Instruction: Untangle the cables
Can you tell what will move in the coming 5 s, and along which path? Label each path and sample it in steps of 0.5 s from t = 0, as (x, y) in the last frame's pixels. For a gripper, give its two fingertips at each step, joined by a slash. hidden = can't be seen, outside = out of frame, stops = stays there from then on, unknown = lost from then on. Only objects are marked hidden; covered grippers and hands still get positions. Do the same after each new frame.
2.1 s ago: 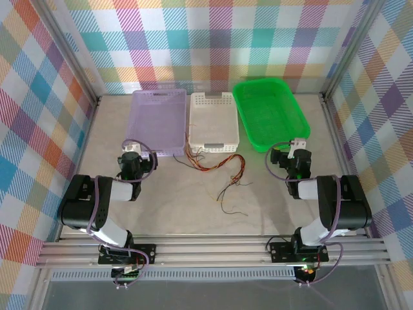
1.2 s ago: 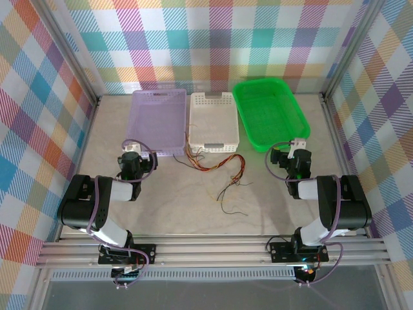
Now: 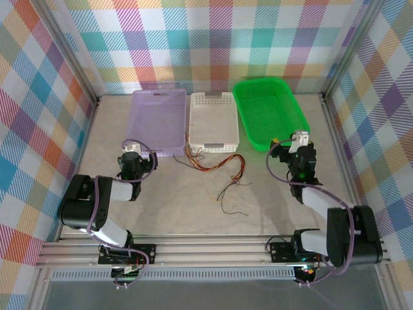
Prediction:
robot's left gripper: (129, 156)/(150, 153) (129, 156)/(150, 153) (130, 154)/(151, 153) (118, 143)/(142, 140) (117, 159)/(137, 148) (122, 166)/(144, 155) (122, 170)/(144, 159) (125, 170)/(146, 160) (129, 174)/(149, 164) (147, 182)/(161, 171) (169, 184)/(187, 178)
robot's right gripper: (276, 140)/(300, 140) (265, 138)/(286, 136) (255, 150)/(271, 154) (249, 160)/(268, 164) (244, 168)/(266, 170) (242, 171)/(264, 171) (238, 171)/(256, 170) (239, 168)/(247, 167) (243, 167)/(243, 167) (241, 167)/(241, 167) (235, 162)/(235, 162)

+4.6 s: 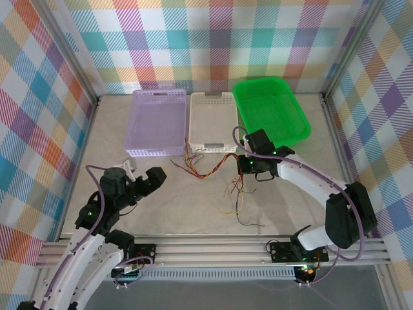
red cable: (211, 167) (210, 168) (210, 168) (208, 170) (206, 173) (204, 175) (207, 176) (211, 177) (214, 178) (215, 179) (212, 181)
black cable: (215, 170) (214, 170) (213, 170) (211, 172) (208, 174) (206, 176) (210, 176) (214, 177) (218, 178) stops
thin kinked black cable: (228, 181) (227, 180) (226, 180) (224, 179) (222, 178) (220, 178) (224, 178) (228, 178) (231, 178) (233, 179) (230, 181)
yellow cable: (222, 178) (220, 178) (219, 177) (216, 177) (214, 177) (212, 176) (216, 176) (220, 175) (224, 176) stops
robot's left gripper: (151, 183)/(165, 173) (173, 183)/(193, 179) (189, 172)/(211, 175) (196, 174)/(214, 180) (203, 176)/(210, 178) (206, 177)/(206, 177) (213, 180)/(214, 180) (215, 180)/(216, 181) (218, 182)/(219, 182) (220, 184)/(221, 184) (204, 177)/(214, 184)
robot's right gripper: (239, 166)/(239, 166) (234, 163)/(234, 163) (230, 166)/(230, 166) (228, 167)/(228, 167) (229, 168)/(229, 168) (225, 164)/(234, 162) (216, 167)/(221, 167) (215, 169)/(222, 169) (213, 168)/(219, 167) (215, 164)/(215, 164) (215, 167)/(215, 167)

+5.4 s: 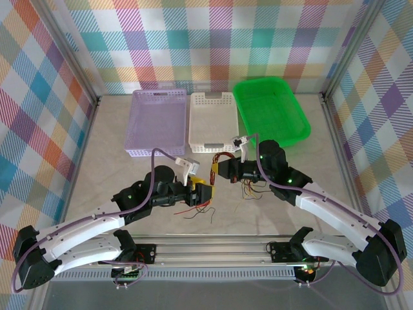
red cable: (225, 172) (221, 175) (219, 176) (220, 174) (219, 175) (216, 177) (217, 171) (235, 161) (259, 157) (285, 158) (292, 155)
red cable: (219, 176) (216, 178) (214, 180) (215, 179) (214, 179) (211, 181) (213, 181) (230, 174) (247, 168) (264, 171) (279, 177)
red cable: (211, 182) (207, 183) (204, 184) (204, 183) (204, 183) (200, 183) (192, 179) (183, 174) (174, 171) (157, 166) (147, 172)
black cable: (216, 181) (212, 182) (209, 183) (210, 182) (208, 182) (203, 183) (193, 178) (183, 169) (172, 166) (156, 165) (146, 164)
thin kinked black cable: (229, 181) (226, 183) (223, 184) (224, 182) (224, 183) (220, 186) (216, 182) (221, 169) (229, 165) (251, 162) (271, 170)
yellow cable: (223, 178) (219, 180) (216, 181) (217, 180) (216, 181) (208, 183) (195, 180) (186, 173) (179, 172) (168, 175) (167, 185)
robot's left gripper: (206, 183)/(214, 189) (212, 184)/(212, 184) (204, 186)/(204, 186) (205, 184)/(205, 184) (205, 183)/(205, 183) (193, 180)/(193, 180) (177, 172)/(177, 172) (164, 167)/(164, 167) (149, 168)/(149, 168) (139, 167)/(139, 167) (138, 168)/(138, 168)
robot's right gripper: (213, 167)/(213, 167) (213, 168)/(213, 168) (211, 170)/(215, 169) (209, 175)/(212, 173) (205, 176)/(206, 175) (213, 177)/(213, 177) (234, 167)/(234, 167) (258, 162)/(258, 162) (283, 159)/(283, 159) (306, 161)/(306, 161) (312, 160)/(312, 160)

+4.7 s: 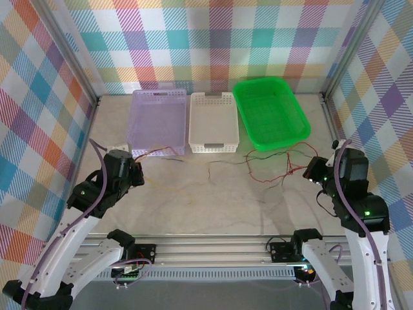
red cable: (297, 157) (288, 153) (250, 144) (243, 141) (241, 140) (241, 141) (245, 146) (249, 152) (244, 154) (229, 163) (220, 171)
red cable: (274, 170) (283, 182) (243, 180) (240, 176) (242, 172) (240, 173) (248, 175) (260, 176) (259, 176) (246, 189) (238, 198)
red cable: (144, 165) (148, 178) (168, 180) (188, 186) (191, 192) stops
black cable: (145, 167) (146, 163) (165, 169) (184, 177) (188, 181) stops
thin kinked black cable: (267, 161) (274, 176) (235, 173) (234, 170) (235, 168) (235, 168) (237, 171) (242, 175) (241, 179) (235, 189) (230, 195)
yellow cable: (161, 180) (171, 189) (187, 191) (193, 198) stops
robot's left gripper: (135, 167)/(135, 167) (149, 169)/(149, 169) (176, 173)/(176, 173) (187, 170)/(198, 168) (216, 174)/(226, 177) (225, 182)/(236, 188) (227, 183)/(227, 183) (187, 174)/(187, 174) (174, 178)/(179, 179) (195, 173)/(207, 177) (202, 169)/(213, 173)
robot's right gripper: (315, 160)/(315, 160) (302, 156)/(302, 156) (270, 148)/(270, 148) (263, 144)/(263, 144) (262, 143)/(262, 143) (262, 144)/(262, 144) (262, 146)/(262, 146) (266, 152)/(266, 152) (261, 157)/(261, 157) (244, 165)/(244, 165) (236, 171)/(236, 171)

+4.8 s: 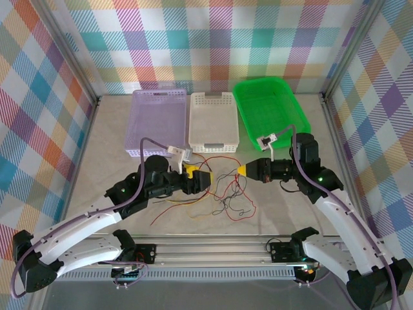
red cable: (222, 171) (217, 170) (213, 168) (206, 153) (194, 132) (172, 119) (164, 122) (163, 130) (161, 133) stops
red cable: (238, 198) (237, 197) (235, 197) (236, 191) stops
robot's left gripper: (199, 169)/(212, 174) (206, 169)/(206, 169) (198, 164)/(198, 164) (191, 148)/(191, 148) (178, 133)/(178, 133) (148, 107)/(148, 107) (148, 108)/(148, 108) (151, 117)/(155, 116) (146, 113)/(160, 107) (167, 152)/(183, 149) (195, 178)/(211, 179)
robot's right gripper: (239, 170)/(239, 170) (236, 170)/(236, 170) (230, 164)/(230, 164) (227, 159)/(236, 160) (237, 169)/(248, 169) (242, 171)/(258, 169) (247, 181)/(261, 177) (247, 188)/(261, 184) (241, 184)/(256, 184) (237, 182)/(253, 184) (238, 180)/(256, 181)

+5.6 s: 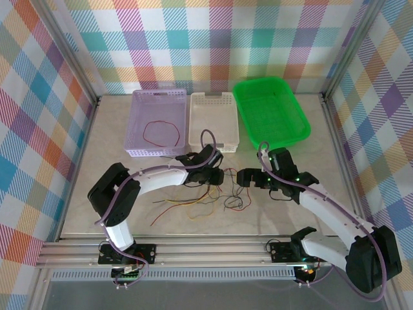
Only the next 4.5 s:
thin kinked black cable: (230, 192) (229, 193) (227, 194) (226, 195) (219, 192) (202, 186) (184, 180) (186, 177) (198, 175) (200, 174)
robot's left gripper: (213, 177)/(220, 178) (220, 171)/(220, 171) (224, 175)/(224, 175) (223, 175)/(223, 175) (222, 174)/(222, 174) (204, 164)/(204, 164) (165, 140)/(165, 140) (180, 133)/(180, 133) (196, 130)/(196, 130) (203, 130)/(203, 130)
robot's right gripper: (238, 177)/(257, 178) (236, 183)/(255, 184) (232, 175)/(246, 175) (230, 181)/(240, 181) (234, 180)/(237, 179) (241, 180)/(241, 180) (243, 183)/(243, 183) (238, 180)/(247, 179) (223, 178)/(234, 177) (206, 177)/(214, 180)

